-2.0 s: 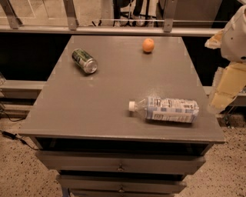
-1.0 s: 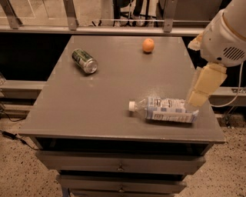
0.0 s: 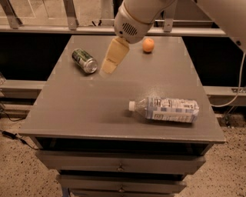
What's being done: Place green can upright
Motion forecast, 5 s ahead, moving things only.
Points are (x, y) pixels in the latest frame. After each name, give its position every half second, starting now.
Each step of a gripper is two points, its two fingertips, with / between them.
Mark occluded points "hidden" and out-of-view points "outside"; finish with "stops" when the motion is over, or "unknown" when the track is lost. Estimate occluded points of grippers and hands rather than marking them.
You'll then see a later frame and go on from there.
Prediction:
robot gripper: (103, 75)/(118, 29) (96, 73)/(113, 28) (80, 64)/(98, 23) (64, 59)/(84, 22) (58, 64)/(81, 29) (58, 69)/(85, 37) (63, 70)/(93, 44) (64, 72)/(91, 46) (66, 73)/(89, 48) (69, 73)/(87, 53) (74, 67)/(89, 51)

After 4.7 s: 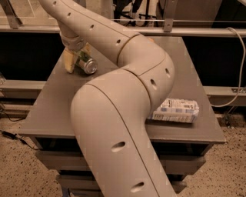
green can: (85, 62) (89, 57) (93, 52) (96, 57) (95, 65) (118, 47) (127, 41) (134, 41) (150, 42) (154, 46) (157, 49)
robot gripper: (70, 72)/(87, 55) (76, 65)/(90, 50) (81, 57)/(93, 45) (81, 59)/(93, 47) (79, 66)/(90, 52) (103, 44)/(112, 34) (113, 37)/(121, 28) (121, 38)/(130, 28) (138, 40)/(147, 29) (143, 43)/(151, 32) (147, 46)/(155, 36)

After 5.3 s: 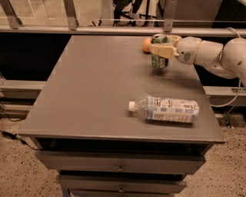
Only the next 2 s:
green can: (160, 51) (160, 55) (160, 58) stops
robot gripper: (150, 48)/(158, 38) (150, 52)/(158, 42) (150, 55)/(160, 45) (152, 63)/(166, 46) (161, 70)/(180, 42)

